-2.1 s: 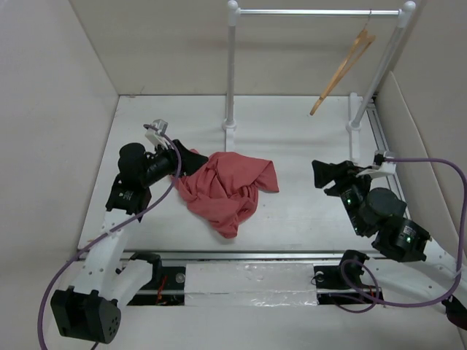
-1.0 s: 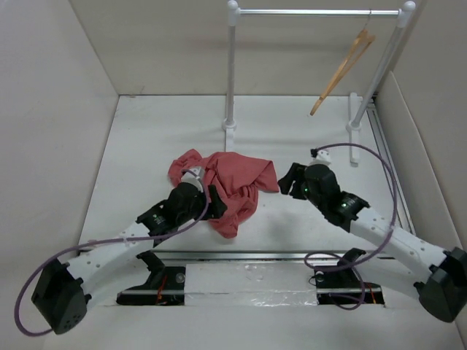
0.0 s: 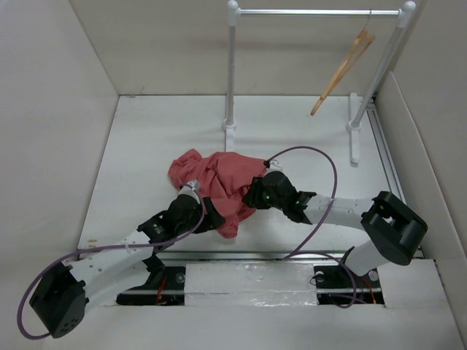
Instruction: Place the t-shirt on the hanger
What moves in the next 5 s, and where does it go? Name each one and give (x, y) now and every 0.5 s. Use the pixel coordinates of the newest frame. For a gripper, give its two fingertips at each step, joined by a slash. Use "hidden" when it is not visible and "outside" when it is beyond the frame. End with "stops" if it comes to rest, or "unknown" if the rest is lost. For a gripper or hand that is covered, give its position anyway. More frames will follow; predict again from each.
red t-shirt: (224, 187) (226, 180) (233, 175) (233, 183) (230, 188) (231, 174) (230, 169) (231, 169) (230, 171) (227, 175) (224, 177)
robot's left gripper: (211, 222)/(223, 220) (217, 213)/(218, 212) (188, 146)/(190, 146) (145, 94)/(147, 93) (181, 139)/(182, 138) (189, 150)/(209, 155) (188, 154)/(209, 159) (210, 158)/(213, 159) (209, 132)/(210, 133) (202, 120)/(204, 121) (203, 114)/(205, 115)
robot's right gripper: (243, 199)/(249, 199) (245, 201)/(245, 201) (278, 157)/(278, 157) (319, 126)/(319, 126) (277, 97)/(277, 97) (221, 100)/(221, 100) (209, 99)/(209, 99) (209, 100)/(209, 100) (218, 115)/(233, 113) (247, 164)/(252, 160) (231, 187)/(240, 181)

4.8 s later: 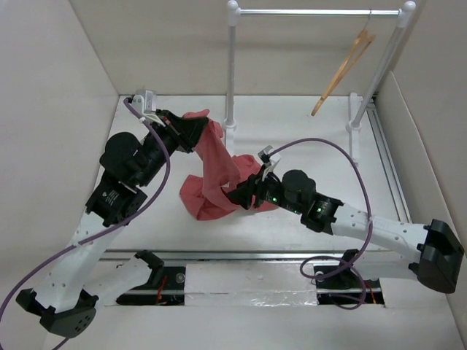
red t-shirt: (224, 177) (225, 176) (225, 174) (224, 182) (232, 197) (239, 208) (241, 212) (240, 212) (240, 212) (242, 214) (244, 215)
robot's left gripper: (205, 117)/(207, 117) (202, 114)/(204, 114) (190, 113)/(192, 113) (138, 107)/(141, 107) (174, 127)/(176, 126) (189, 131)/(192, 131) (230, 190)/(241, 191) (241, 185)/(251, 186) (240, 177)/(245, 178) (230, 171)/(232, 171) (236, 176)/(238, 176)
robot's right gripper: (227, 192)/(235, 186) (229, 182)/(236, 178) (239, 168)/(239, 168) (272, 123)/(272, 123) (260, 149)/(260, 149) (250, 173)/(250, 173) (248, 167)/(248, 167) (251, 164)/(251, 164) (251, 163)/(251, 163) (261, 164)/(261, 164) (272, 175)/(272, 175)

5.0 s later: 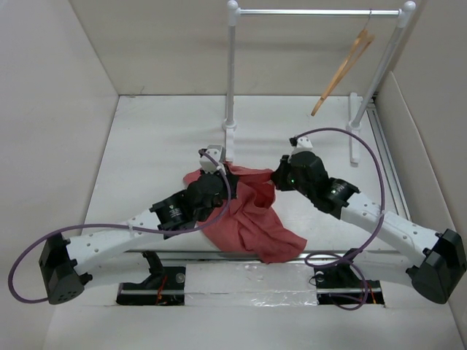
wooden hanger: (348, 63) (348, 63) (348, 63) (348, 63) (348, 63) (350, 64) (352, 66) (350, 72) (340, 101) (297, 142) (302, 166)
robot's left gripper: (236, 176)/(238, 176) (250, 181)/(252, 182) (254, 187)/(256, 187) (255, 192)/(257, 193) (256, 193)/(258, 194) (256, 193)/(258, 194) (256, 193)/(258, 194) (255, 193)/(257, 194) (249, 186)/(251, 187) (225, 160)/(227, 160) (216, 143)/(218, 142)
robot's right gripper: (272, 175)/(272, 175) (297, 149)/(299, 149) (338, 86)/(356, 98) (329, 63)/(344, 74) (324, 71)/(337, 82) (330, 78)/(334, 81) (337, 79)/(340, 81) (340, 79)/(343, 81) (328, 118)/(330, 119) (302, 168)/(304, 167) (315, 196)/(317, 195)

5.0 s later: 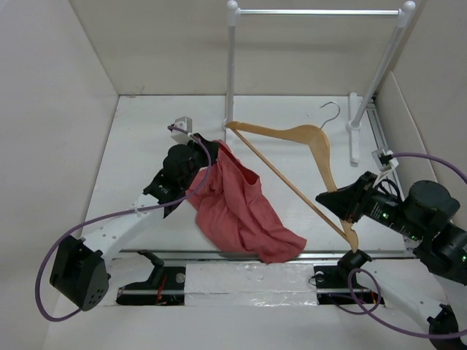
red t-shirt: (239, 209) (239, 209) (238, 209) (237, 207) (233, 200) (218, 185) (207, 177) (207, 183) stops
wooden hanger: (302, 166) (300, 172) (298, 179) (282, 176) (243, 164) (215, 154) (198, 155) (195, 166) (199, 168) stops
robot's left gripper: (216, 143)/(218, 142) (216, 140)/(218, 140) (214, 141)/(216, 141) (220, 143)/(222, 143) (231, 146)/(232, 146) (236, 142)/(238, 143) (218, 161)/(220, 162) (197, 182)/(201, 182) (193, 179)/(203, 179) (186, 170)/(202, 169) (192, 159)/(215, 158)
robot's right gripper: (315, 196)/(316, 195) (307, 208)/(308, 207) (309, 205)/(310, 204) (294, 203)/(295, 202) (257, 188)/(258, 188) (227, 172)/(229, 171) (205, 182)/(207, 180) (201, 187)/(203, 186) stops

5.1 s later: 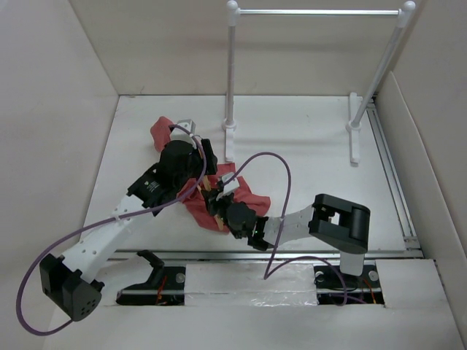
red t-shirt: (207, 183) (206, 182) (210, 184) (223, 192) (223, 191) (223, 190) (223, 189) (223, 189) (222, 187) stops
wooden hanger: (198, 168) (197, 165) (201, 167) (211, 177) (214, 177) (213, 172) (211, 168) (209, 166) stops
robot's left gripper: (194, 160)/(216, 158) (200, 159)/(209, 158) (203, 158)/(213, 158) (209, 159)/(213, 159) (209, 165)/(212, 164) (204, 155)/(207, 154) (201, 151)/(204, 149) (199, 149)/(203, 147) (194, 147)/(197, 146) (199, 145)/(202, 143) (201, 140)/(204, 139)
robot's right gripper: (202, 189)/(204, 188) (204, 185)/(206, 184) (206, 186)/(208, 184) (217, 177)/(232, 170) (225, 197)/(226, 197) (222, 198)/(227, 199) (213, 189)/(220, 191) (206, 184)/(208, 185) (215, 199)/(215, 199) (220, 227)/(220, 227) (224, 231)/(224, 231)

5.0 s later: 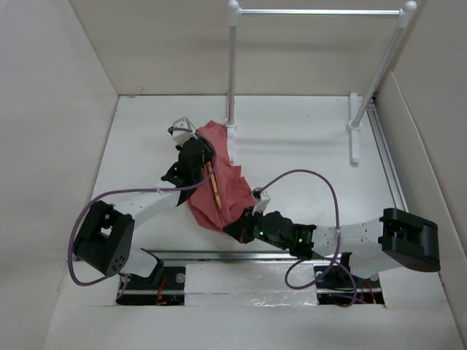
red t-shirt: (220, 184) (218, 182) (221, 183) (227, 195) (227, 198) (228, 198) (228, 196) (231, 188) (236, 185) (240, 192) (244, 198)
wooden hanger: (208, 164) (209, 163) (211, 157) (217, 166) (218, 168) (220, 169) (220, 166) (231, 153) (244, 146) (244, 157) (242, 168)
robot's left gripper: (201, 140)/(205, 138) (204, 141)/(207, 140) (202, 147)/(205, 146) (208, 159)/(210, 158) (210, 161)/(213, 160) (211, 162)/(214, 161) (211, 162)/(214, 161) (207, 145)/(223, 143) (199, 139)/(204, 139) (191, 131)/(204, 122) (208, 135)/(218, 126)
robot's right gripper: (223, 232)/(223, 232) (220, 223)/(220, 223) (215, 201)/(215, 201) (208, 208)/(221, 204) (241, 185)/(241, 185) (209, 187)/(216, 185) (204, 191)/(209, 189) (219, 175)/(222, 175) (232, 168)/(235, 168) (249, 188)/(249, 186) (254, 202)/(254, 200)

